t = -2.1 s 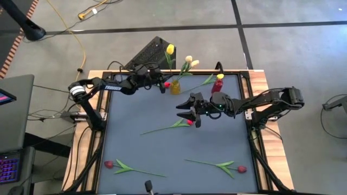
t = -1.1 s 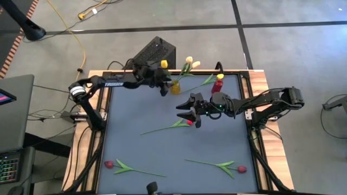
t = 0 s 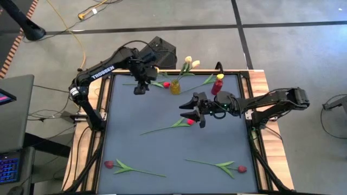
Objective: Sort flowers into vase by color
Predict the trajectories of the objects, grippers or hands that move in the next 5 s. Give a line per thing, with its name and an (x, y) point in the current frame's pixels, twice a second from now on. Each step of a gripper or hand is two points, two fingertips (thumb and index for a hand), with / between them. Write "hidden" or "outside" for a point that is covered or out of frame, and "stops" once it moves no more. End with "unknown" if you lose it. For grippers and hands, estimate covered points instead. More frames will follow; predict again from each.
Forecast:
yellow tulip: (206, 83) (206, 83) (206, 83) (206, 83) (206, 83) (206, 83) (206, 83) (206, 83) (207, 85) (214, 77) (219, 58)
hand on the right: outside outside outside outside outside outside (233, 192)/(240, 184) (233, 191)/(237, 182) (234, 191)/(239, 182) (239, 189)/(238, 178) (246, 190)/(248, 177)
robot's left gripper: (149, 84)/(148, 90) (150, 52)/(152, 60) (161, 36)/(163, 43) (156, 39)/(159, 46) (154, 40)/(156, 47) (152, 44)/(155, 50) (153, 46)/(156, 52) stops
robot's right gripper: (181, 115)/(179, 108) (189, 114)/(188, 107) (189, 111)/(189, 105) (201, 84)/(205, 78) (202, 76)/(206, 71) (199, 79)/(202, 73) (200, 86)/(200, 80) (203, 88)/(203, 82) (206, 87)/(206, 87) (213, 77)/(213, 77) (215, 63)/(215, 62)

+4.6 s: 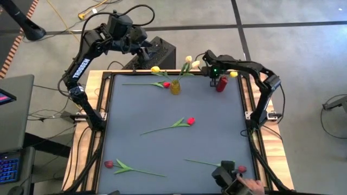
yellow tulip: (216, 75) (220, 54) (222, 37) (213, 40) (204, 42) (194, 62) (183, 70) stops
hand on the right: (240, 189)/(238, 177) (248, 190)/(250, 177) (254, 190)/(260, 178) outside outside outside outside outside outside outside outside
robot's left gripper: (152, 46)/(155, 53) (153, 47)/(156, 53) (151, 50)/(154, 57) (152, 55)/(154, 61) (151, 55)/(154, 61) (151, 56)/(153, 62) (167, 78)/(166, 85) (168, 81)/(168, 87) (173, 85)/(173, 90) (173, 86)/(173, 86) (173, 80)/(173, 80)
robot's right gripper: (213, 75)/(213, 75) (217, 57)/(217, 57) (220, 30)/(220, 30) (204, 33)/(204, 32) (192, 47)/(192, 47) (184, 68)/(184, 68) (175, 77)/(175, 77) (174, 76)/(174, 76) stops

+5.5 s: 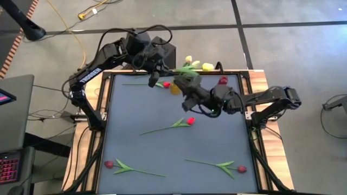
yellow tulip: (184, 70) (187, 58) (186, 67) (164, 55) (141, 56) (138, 66) (144, 67) (148, 68) (149, 69) (150, 69) (153, 65)
robot's left gripper: (174, 75)/(174, 75) (178, 64)/(178, 64) (179, 70)/(179, 70) (181, 70)/(181, 70) (156, 63)/(156, 63) (165, 72)/(165, 72) (168, 77)/(168, 77) (169, 77)/(169, 77) (169, 79)/(169, 79) (169, 80)/(169, 80) (169, 83)/(169, 86)
robot's right gripper: (175, 81)/(176, 76) (190, 93)/(194, 86) (195, 105)/(197, 96) (193, 106)/(194, 96) (182, 96)/(184, 87) (174, 90)/(175, 81) (165, 94)/(166, 87) (164, 93)/(165, 87) (163, 92)/(163, 90) stops

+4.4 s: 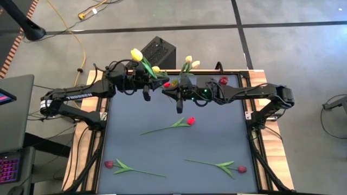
yellow tulip: (150, 69) (152, 65) (154, 62) (156, 59) (157, 58) (156, 58) (156, 57) (157, 57) (158, 61) (161, 70) (162, 74)
robot's left gripper: (169, 80)/(169, 80) (169, 83)/(169, 84) (170, 82)/(169, 90) (169, 80)/(169, 88) (169, 74)/(170, 82) (169, 74)/(169, 79) (169, 75)/(169, 75) (169, 75)/(169, 75) (169, 76)/(169, 76) (170, 81)/(170, 81) (171, 82)/(171, 82)
robot's right gripper: (163, 91)/(163, 90) (163, 91)/(163, 90) (167, 83)/(168, 83) (168, 82)/(169, 82) (168, 83)/(168, 82) (168, 83)/(168, 82) (168, 84)/(168, 83) (168, 84)/(168, 83) (169, 90)/(171, 82) (180, 92)/(183, 83) (187, 91)/(189, 82)

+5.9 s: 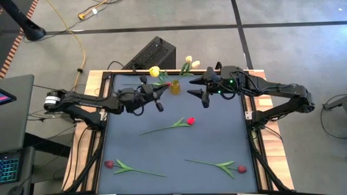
yellow tulip: (160, 79) (164, 81) (168, 83) (170, 85) (171, 79) (171, 77) (171, 76) (170, 75) (171, 76) (171, 77) (171, 81)
robot's left gripper: (169, 85)/(169, 85) (174, 83)/(174, 83) (175, 86)/(175, 86) (175, 86)/(175, 86) (176, 79)/(176, 79) (175, 76)/(175, 76) (175, 77)/(175, 77) (175, 76)/(175, 76) (177, 78)/(177, 78) (175, 80)/(175, 80) (174, 82)/(175, 83)

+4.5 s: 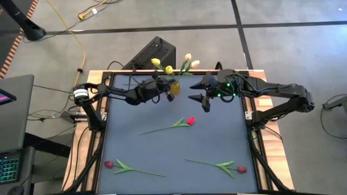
yellow tulip: (171, 77) (171, 81) (171, 84) (174, 86) stops
robot's left gripper: (175, 80)/(175, 80) (174, 82)/(175, 83) (170, 83)/(173, 90) (161, 90)/(163, 98) (158, 93)/(159, 101) (160, 96)/(160, 104) (160, 97)/(160, 106) (160, 98)/(160, 106) (156, 104)/(156, 113) (162, 117)/(161, 124) (163, 116)/(162, 124)
robot's right gripper: (189, 97)/(191, 88) (189, 97)/(191, 88) (190, 99)/(192, 91) (198, 121)/(196, 110) (209, 153)/(206, 143) (213, 167)/(213, 157) (214, 169)/(215, 160) (213, 170)/(214, 160) (211, 172)/(212, 163) (211, 173)/(213, 164) (214, 171)/(216, 164)

